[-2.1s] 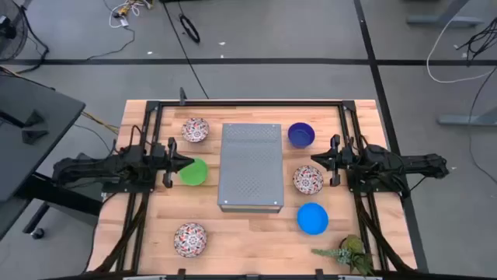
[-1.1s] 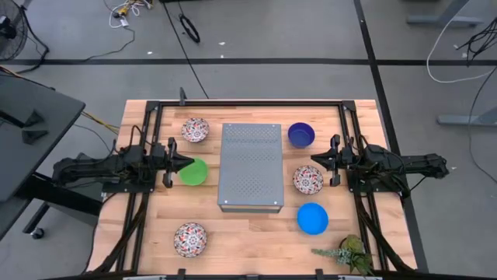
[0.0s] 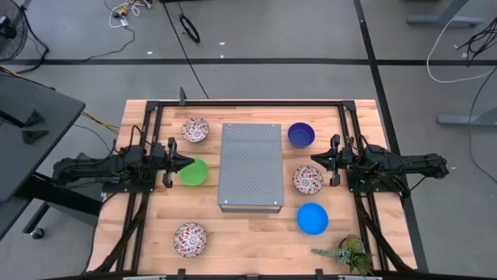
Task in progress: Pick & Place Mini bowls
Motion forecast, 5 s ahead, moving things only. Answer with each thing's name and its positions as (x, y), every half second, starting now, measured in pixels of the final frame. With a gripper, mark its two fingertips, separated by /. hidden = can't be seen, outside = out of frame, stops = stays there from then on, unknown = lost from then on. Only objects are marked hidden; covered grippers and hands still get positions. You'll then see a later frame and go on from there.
robot's right gripper: (311, 158)/(311, 156) (311, 158)/(311, 156) (311, 158)/(311, 156) (311, 158)/(311, 156) (315, 153)/(315, 152) (328, 144)/(327, 143) (363, 131)/(362, 129) (400, 110)/(398, 108) (442, 80)/(440, 79) outside outside

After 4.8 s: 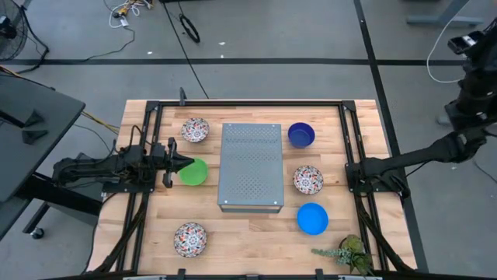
robot's right gripper: outside (475, 19)/(474, 17) (427, 43)/(426, 41) (391, 65)/(391, 63) (369, 83)/(369, 81) (349, 91)/(349, 89) (331, 91)/(331, 90) (328, 70)/(329, 69) (329, 57)/(331, 56) (341, 45)/(342, 45) (336, 62)/(337, 61)

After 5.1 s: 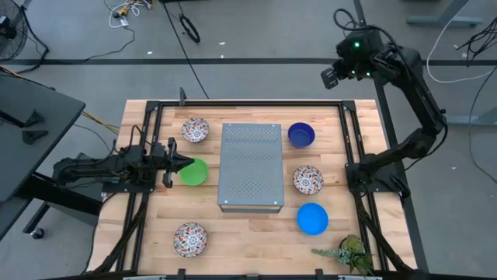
robot's right gripper: (333, 66)/(335, 65) (327, 77)/(328, 76) (322, 100)/(324, 99) (317, 123)/(319, 122) (311, 128)/(318, 124) (308, 135)/(317, 133) (307, 136)/(315, 136) (307, 135)/(313, 135) stops

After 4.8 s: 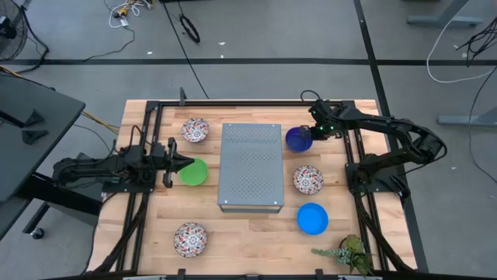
dark blue bowl: (299, 139) (300, 134) (302, 126) (299, 116) (294, 101) (276, 107) (263, 123) (259, 137) (254, 144) (248, 150) (254, 165)
robot's right gripper: (310, 137)/(310, 137) (311, 131)/(311, 131) (315, 125)/(315, 125) (311, 116)/(311, 116) (309, 99)/(309, 99) (288, 100)/(288, 100) (275, 120)/(275, 120) (270, 132)/(270, 132) (271, 129)/(271, 129) (254, 130)/(254, 130) (256, 152)/(256, 152)

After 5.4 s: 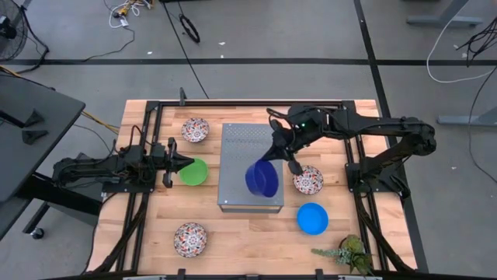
dark blue bowl: (262, 179) (263, 171) (264, 165) (261, 146) (258, 136) (256, 135) stops
robot's right gripper: (263, 160)/(263, 160) (267, 153)/(267, 153) (268, 153)/(268, 153) (271, 132)/(271, 132) (271, 125)/(271, 125) (268, 128)/(268, 128) (268, 127)/(268, 127) (266, 127)/(267, 127) (264, 128)/(268, 126) (273, 131)/(276, 128) (298, 151)/(299, 146)

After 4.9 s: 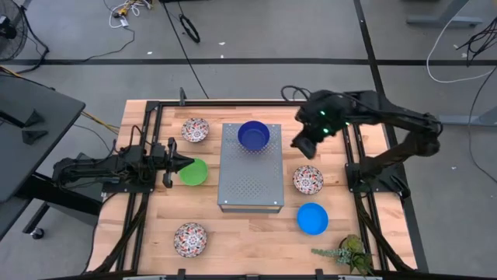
robot's right gripper: (293, 146)/(294, 142) (313, 172)/(313, 167) (323, 196)/(323, 190) (327, 212)/(329, 207) (327, 209)/(331, 206) (321, 213)/(326, 210) (321, 213)/(328, 208) (319, 214)/(326, 209) (318, 214)/(324, 210) (319, 214)/(323, 211) (318, 214)/(321, 212)

